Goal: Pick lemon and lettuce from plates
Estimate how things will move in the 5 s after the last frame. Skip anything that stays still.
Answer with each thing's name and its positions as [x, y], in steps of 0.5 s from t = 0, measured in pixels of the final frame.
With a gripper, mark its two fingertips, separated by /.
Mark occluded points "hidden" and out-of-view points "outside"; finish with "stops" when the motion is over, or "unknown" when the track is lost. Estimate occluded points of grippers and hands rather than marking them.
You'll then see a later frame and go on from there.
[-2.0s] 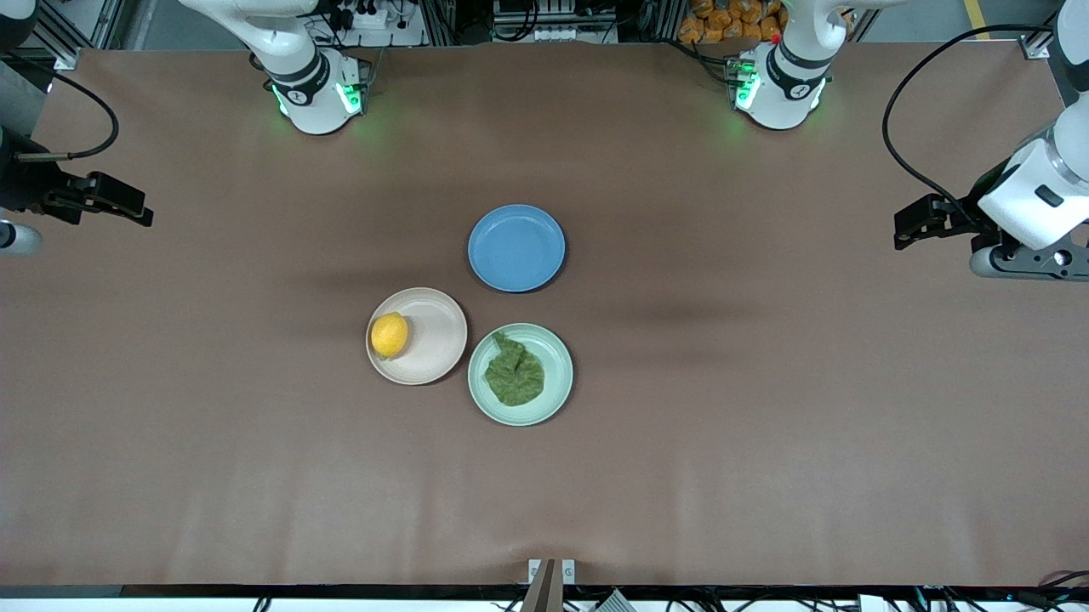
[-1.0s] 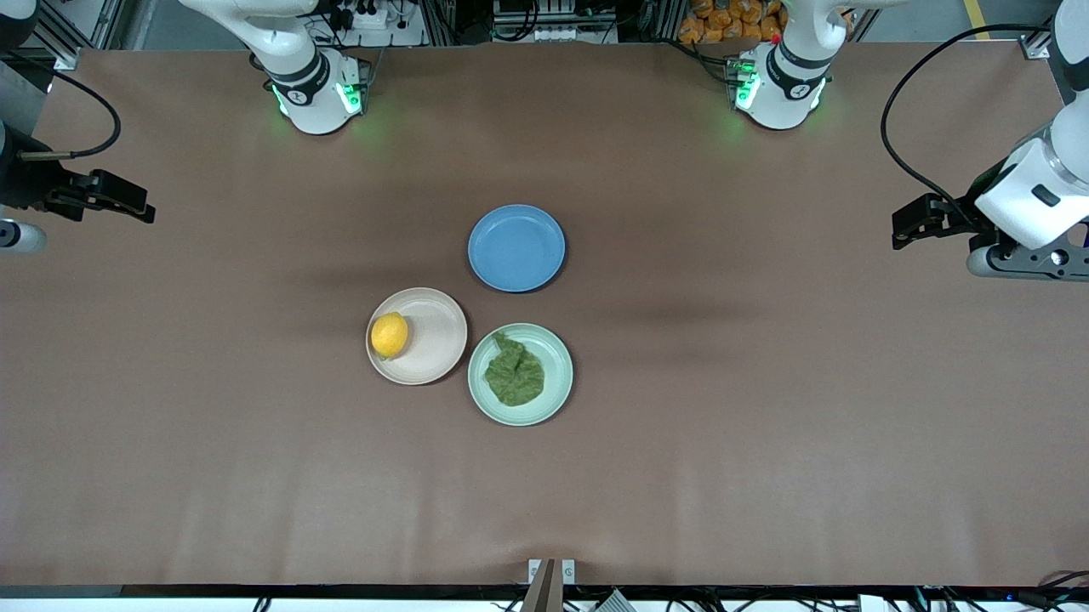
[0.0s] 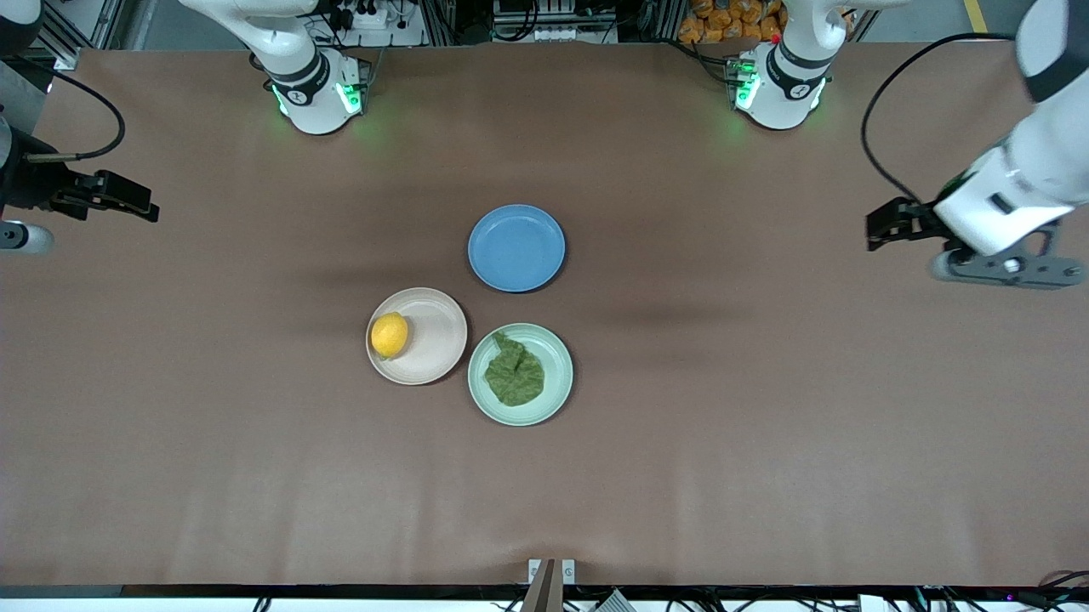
robot's left gripper: [870, 246]/[939, 253] [799, 274]/[863, 282] [702, 307]/[759, 313] [629, 328]/[681, 332] [572, 347]/[620, 347] [528, 352]/[574, 350] [508, 357]/[550, 355] [502, 358]/[543, 356] [498, 357]/[540, 354] [510, 360]/[525, 360] [517, 361]/[518, 361]
robot's right gripper: [90, 213]/[155, 215] [122, 220]/[185, 219] [168, 232]/[228, 233] [233, 250]/[290, 254] [267, 267]/[321, 272] [296, 299]/[347, 303] [326, 313]/[375, 317] [351, 326]/[397, 329] [359, 323]/[403, 326] [365, 322]/[407, 329] [375, 323]/[416, 334]

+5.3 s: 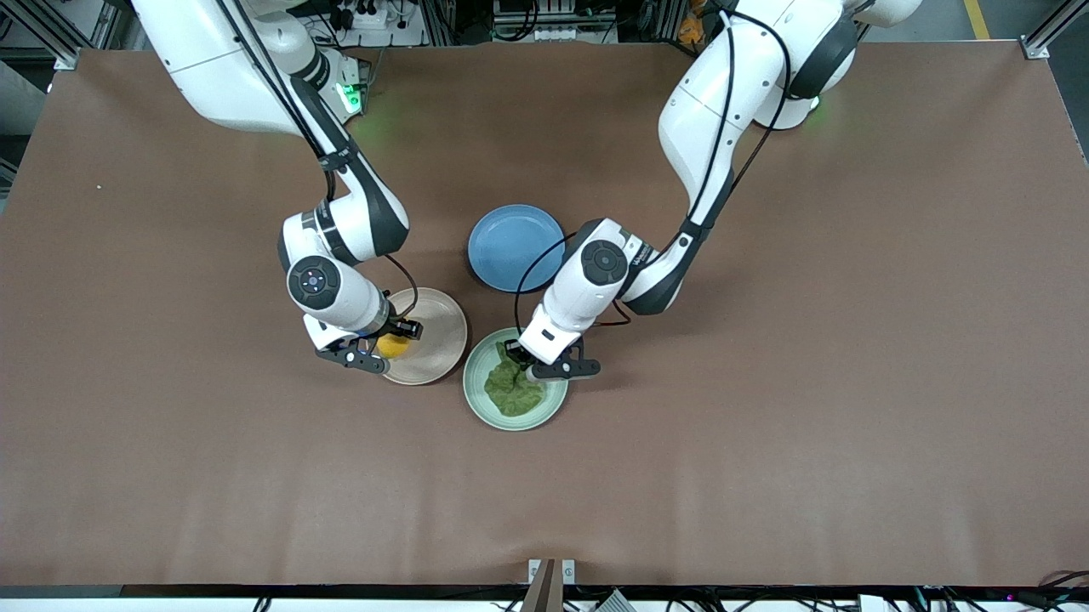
yellow lemon: [391, 340] [384, 347] [361, 347] [327, 339] [294, 326] [268, 316] stops
green lettuce leaf: [514, 381] [530, 379] [559, 374] hidden hidden [723, 352] [745, 353] [767, 354] [773, 355] stops
robot's left gripper: [520, 366]/[521, 366] [535, 359]/[536, 359] [567, 355]/[567, 355] [615, 351]/[616, 351] [671, 344]/[671, 344] [721, 340]/[722, 340] [751, 338]/[752, 338] [768, 340]/[769, 340] [757, 340]/[784, 340] [751, 343]/[800, 343] [767, 348]/[819, 348]
robot's right gripper: [382, 326]/[412, 334] [376, 334]/[406, 343] [350, 334]/[381, 341] [312, 330]/[345, 332] [274, 318]/[305, 315] [245, 310]/[274, 304] [234, 308]/[268, 301] [225, 304]/[266, 296] [221, 296]/[264, 290] [237, 290]/[283, 286] [242, 276]/[288, 271]

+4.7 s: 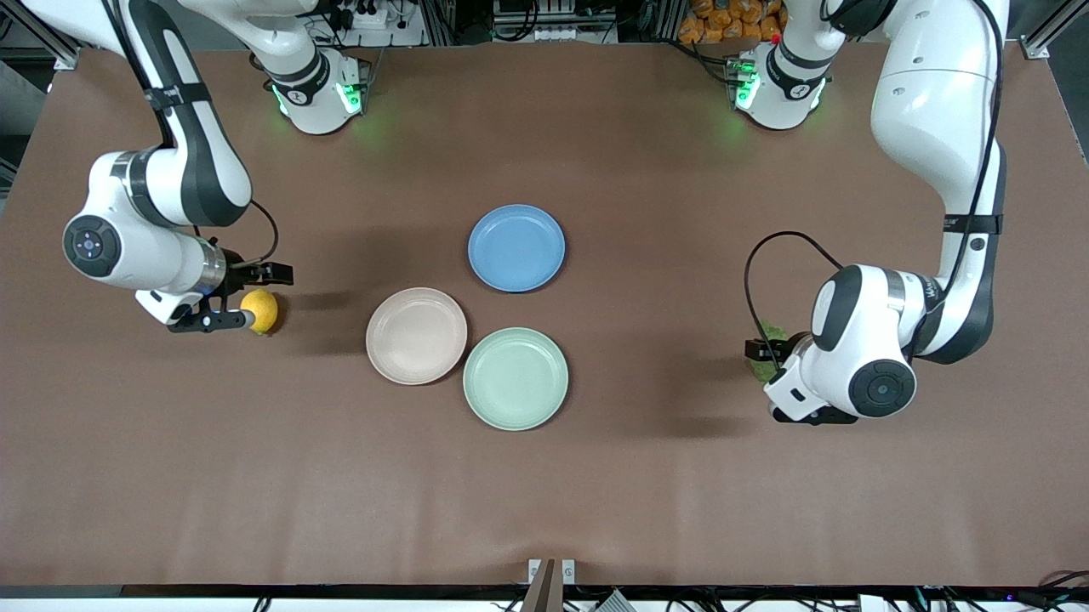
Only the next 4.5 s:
robot's left gripper: [756, 345]/[806, 345] [772, 350]/[826, 350] [800, 353]/[857, 356] [850, 347]/[913, 348] [896, 309]/[966, 310] [900, 282]/[971, 284] [897, 260]/[969, 262] [887, 258]/[957, 262] stops
robot's right gripper: [243, 284]/[289, 280] [240, 271]/[286, 266] [230, 266]/[277, 262] [166, 262]/[222, 257] [57, 229]/[128, 226] [32, 217]/[107, 214] [48, 227]/[121, 224] [50, 224]/[122, 222] stops

